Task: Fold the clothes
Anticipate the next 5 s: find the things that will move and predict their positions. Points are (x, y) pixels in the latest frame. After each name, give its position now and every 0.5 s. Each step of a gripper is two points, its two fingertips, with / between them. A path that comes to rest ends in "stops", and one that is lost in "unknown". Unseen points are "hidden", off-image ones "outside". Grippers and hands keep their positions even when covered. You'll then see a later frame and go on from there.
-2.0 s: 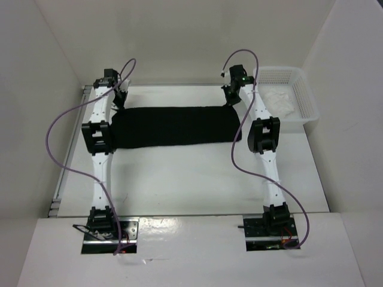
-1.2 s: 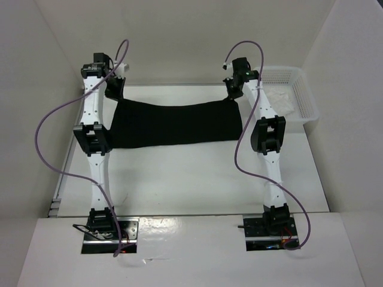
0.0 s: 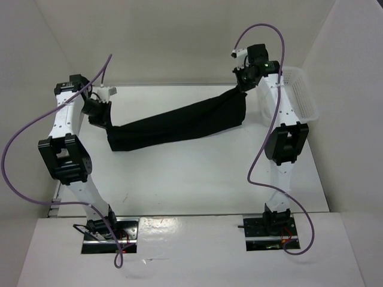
black garment: (181, 123) (180, 126) (178, 130) stops
robot's left gripper: (113, 129)/(113, 129) (111, 136)/(111, 136) (111, 152)/(111, 152) (109, 152)/(109, 152) (110, 146)/(110, 146) (110, 141)/(110, 141) (108, 140)/(108, 140) (100, 136)/(110, 136) (97, 127)/(108, 128) (114, 142)/(123, 141) (117, 143)/(126, 143)
robot's right gripper: (240, 90)/(240, 90) (243, 99)/(243, 99) (245, 100)/(245, 100) (243, 93)/(243, 93) (239, 96)/(239, 96) (235, 96)/(235, 96) (228, 90)/(228, 90) (217, 107)/(229, 99) (219, 101)/(233, 92) (217, 107)/(228, 100) (216, 118)/(226, 112)

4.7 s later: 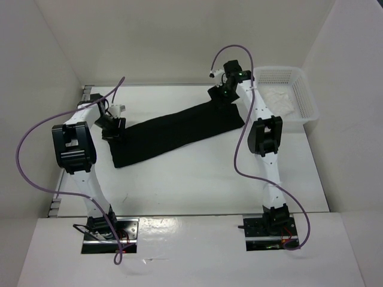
black garment: (175, 132) (175, 131) (175, 130) (175, 130) (175, 131) (174, 131) (181, 130) (191, 128) (193, 129) (187, 132) (180, 133)
robot's left gripper: (117, 143)/(126, 143) (116, 141)/(125, 140) (116, 140)/(125, 140) (115, 143)/(124, 143) (113, 145)/(122, 146) (113, 146)/(122, 146) (118, 146)/(126, 146) (137, 140)/(144, 141) (150, 141)/(156, 141) (152, 143)/(156, 142) (138, 143)/(143, 141)
robot's right gripper: (216, 111)/(227, 104) (217, 116)/(228, 111) (232, 112)/(244, 109) (228, 115)/(239, 112) (229, 117)/(236, 115) (227, 117)/(228, 117) (232, 115)/(232, 115) (246, 100)/(246, 100) (229, 100)/(229, 100) (215, 101)/(215, 101) (200, 104)/(200, 104)

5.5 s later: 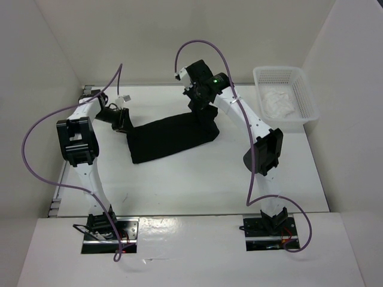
black garment: (175, 134) (175, 134) (177, 133) (192, 128) (201, 126) (204, 125) (197, 127) (189, 131) (185, 133) (184, 134) (182, 135)
robot's left gripper: (135, 133)/(136, 133) (137, 140)/(137, 140) (139, 141)/(139, 141) (158, 140)/(158, 140) (167, 138)/(167, 138) (173, 138)/(173, 138) (161, 137)/(161, 137) (155, 139)/(155, 139) stops
robot's right gripper: (200, 104)/(200, 104) (200, 104)/(200, 104) (202, 103)/(202, 103) (226, 93)/(226, 93) (238, 84)/(238, 84) (236, 83)/(236, 83) (217, 88)/(217, 88) (201, 97)/(201, 97) (192, 105)/(192, 105) (188, 108)/(188, 108) (186, 109)/(186, 109)

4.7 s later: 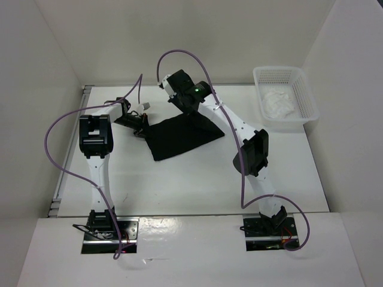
robot's right gripper: (187, 108)/(187, 108) (183, 111)/(183, 111) (179, 112)/(179, 112) (177, 116)/(177, 116) (171, 116)/(171, 116) (154, 128)/(160, 120) (169, 125)/(176, 117) (176, 121)/(185, 114) (175, 136)/(182, 130) (176, 132)/(176, 132) (160, 140)/(160, 140)

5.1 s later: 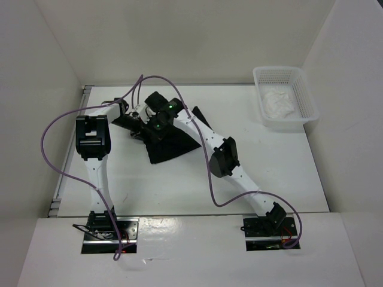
black garment: (177, 135) (178, 136) (178, 135) (178, 135) (178, 135) (178, 135) (178, 136) (177, 138) (174, 139) (170, 140) (167, 140)
robot's left gripper: (153, 141)/(153, 141) (153, 142)/(153, 142) (140, 135)/(142, 135) (156, 123)/(158, 123) (158, 137)/(159, 136) (157, 144)/(158, 144) (156, 145)/(157, 144) (156, 147)/(157, 146) (160, 144)/(160, 144) stops
robot's right gripper: (154, 142)/(155, 141) (153, 145)/(160, 135) (174, 127)/(183, 119) (206, 131)/(214, 126) (206, 133)/(214, 130) (208, 126)/(215, 124) (202, 131)/(208, 129) (202, 131)/(202, 131) (205, 116)/(205, 116) (178, 126)/(178, 126) (172, 129)/(172, 129)

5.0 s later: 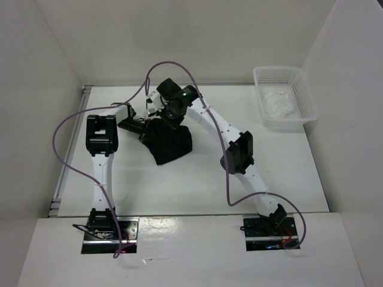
black garment: (167, 141) (166, 141) (164, 141) (161, 141) (160, 142) (158, 142) (157, 141) stops
robot's left gripper: (161, 145)/(161, 144) (161, 145)/(161, 144) (159, 144)/(161, 142) (149, 140)/(151, 138) (142, 142)/(143, 141) (136, 145)/(137, 144) (129, 146)/(130, 146) (140, 131)/(141, 131) (159, 150)/(160, 149) (152, 164)/(152, 164) (150, 163)/(151, 163)
robot's right gripper: (171, 129)/(171, 129) (163, 133)/(163, 133) (162, 135)/(162, 135) (158, 137)/(158, 137) (158, 137)/(158, 137) (151, 138)/(152, 137) (136, 149)/(142, 140) (178, 122)/(185, 117) (199, 124)/(199, 124) (204, 124)/(204, 124) (210, 125)/(210, 125)

